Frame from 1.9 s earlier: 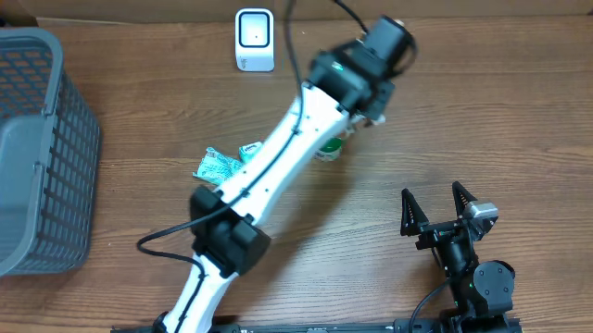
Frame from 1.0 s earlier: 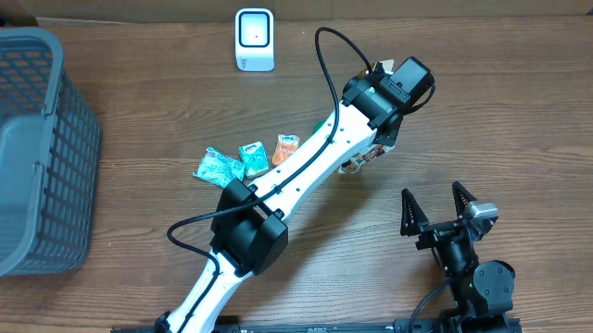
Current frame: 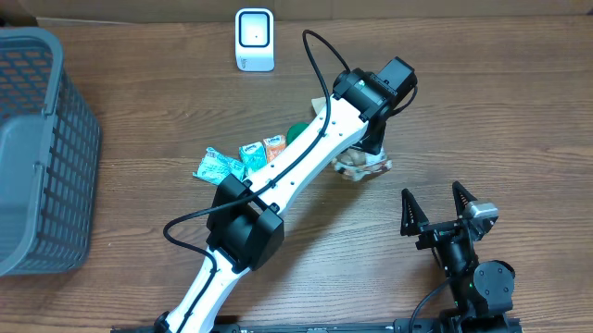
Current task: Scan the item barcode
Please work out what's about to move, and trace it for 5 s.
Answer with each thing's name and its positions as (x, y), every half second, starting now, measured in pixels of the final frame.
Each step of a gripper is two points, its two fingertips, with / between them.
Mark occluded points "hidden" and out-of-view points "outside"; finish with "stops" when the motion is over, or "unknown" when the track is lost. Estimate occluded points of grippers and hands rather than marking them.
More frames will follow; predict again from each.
robot's left gripper: (330, 133)/(363, 141) (267, 96)/(318, 105) (92, 82)/(146, 63) (68, 90)/(119, 65) stops
robot's right gripper: (407, 191)/(452, 183) (407, 191)/(452, 183) (407, 191)/(452, 183) (407, 191)/(452, 183) (407, 191)/(452, 183) (407, 191)/(452, 183) (413, 186)/(460, 178) (411, 169)/(461, 157) (366, 113)/(404, 105) (313, 127)/(336, 128) (297, 137)/(329, 127)

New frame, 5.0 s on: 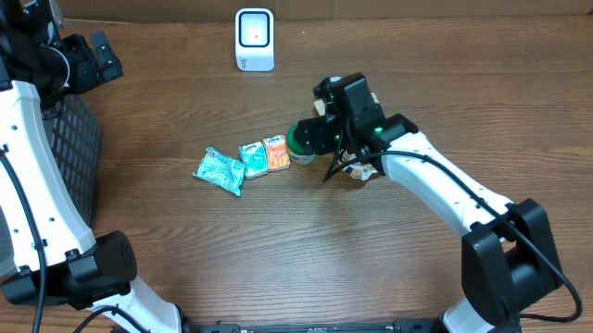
tan and brown snack pouch: (359, 135) (359, 135) (357, 137) (364, 132) (372, 130) (367, 139) (376, 177) (378, 184) (371, 176) (370, 170) (370, 165)
robot's left gripper: (70, 90)/(120, 65) (70, 90)/(120, 65) (70, 90)/(120, 65) (70, 90)/(120, 65) (70, 89)/(120, 65) (100, 81)/(143, 61) (162, 76)/(206, 69) (237, 86)/(272, 93) (285, 82)/(318, 97) (316, 119)/(345, 135) (339, 137)/(356, 149)
robot's right gripper: (297, 137)/(329, 127) (332, 136)/(355, 138) (342, 160)/(361, 162) (375, 159)/(399, 163) (376, 86)/(397, 95) (355, 106)/(373, 116) (383, 135)/(407, 148) (413, 178)/(440, 194) (405, 196)/(429, 212) (394, 132)/(417, 144) (412, 145)/(428, 162)

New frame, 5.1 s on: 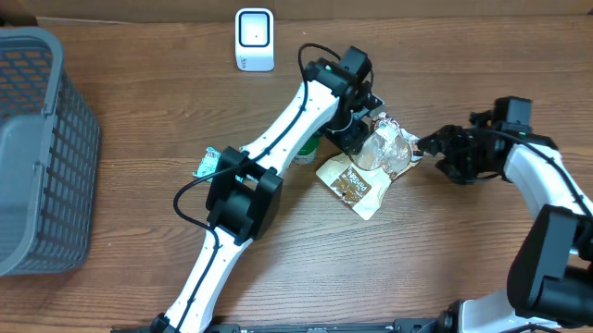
tan and brown snack pouch: (371, 164) (370, 162) (368, 161) (366, 158) (363, 153) (362, 151) (362, 148) (347, 121) (328, 111) (320, 102) (317, 67)
robot's left gripper: (343, 138)/(360, 152) (352, 138)/(368, 153) (334, 150)/(360, 154) (338, 149)/(352, 148) (340, 148)/(350, 148) (339, 148)/(346, 147) (327, 117)/(334, 117) (235, 43)/(250, 40) (138, 43)/(162, 33) (115, 80)/(151, 66) (85, 107)/(139, 92)
robot's right gripper: (420, 146)/(436, 163) (430, 149)/(449, 170) (429, 153)/(448, 175) (395, 154)/(414, 172) (374, 151)/(387, 162) (369, 151)/(373, 153) (370, 157)/(372, 158) (363, 106)/(366, 106) (325, 116)/(328, 115) (330, 113)/(333, 111) (335, 110)/(339, 109)

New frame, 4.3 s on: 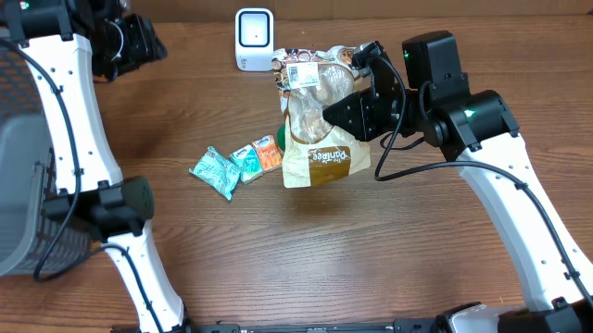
tan and brown snack pouch: (321, 116) (318, 81) (316, 46) (313, 11) (292, 13) (284, 20) (281, 21) (325, 46) (400, 89) (474, 132) (481, 154)
robot's left gripper: (141, 66)/(166, 55) (88, 95)/(142, 79) (82, 107)/(137, 93) stops
robot's right gripper: (329, 114)/(333, 112) (328, 116)/(332, 114) (328, 42)/(333, 39) (309, 10)/(312, 7) (291, 18)/(292, 15) (285, 29)/(285, 26) (282, 27)/(282, 24) (313, 14)/(316, 10) (418, 80)/(423, 79) (489, 130)/(492, 133) (494, 155)/(495, 158)

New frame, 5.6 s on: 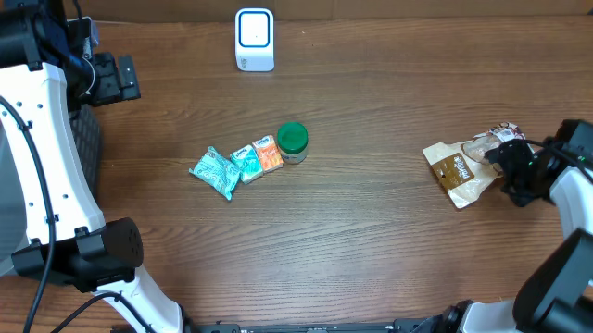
green-lidded jar: (293, 142) (293, 142) (293, 142) (293, 142) (294, 142) (295, 142) (309, 149) stops
robot's right gripper: (487, 155)/(505, 182) (489, 108)/(519, 144) (353, 118)/(386, 126) (287, 111)/(325, 98) (273, 149)/(306, 131) (288, 149)/(310, 138) (307, 159)/(323, 141) (316, 169)/(315, 138) (297, 148)/(322, 117) (289, 146)/(326, 142) (298, 147)/(323, 144)

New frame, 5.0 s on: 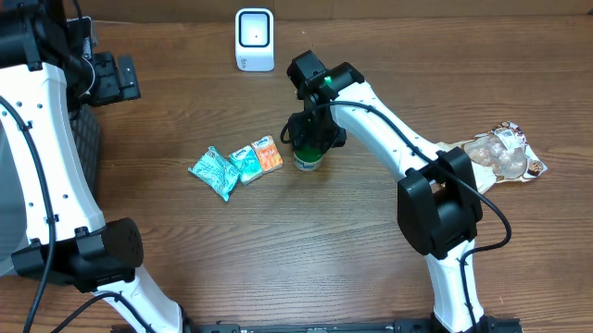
green-lidded jar: (308, 151) (314, 150) (322, 161) stops
robot's right gripper: (298, 147)/(323, 144) (309, 160)/(322, 140) (316, 171)/(316, 139) (304, 172)/(332, 145) (309, 148)/(344, 125) (309, 155)/(342, 134) (311, 163)/(344, 143) (305, 165)/(338, 144) (305, 165)/(337, 144) (306, 173)/(337, 152) (312, 168)/(337, 151)

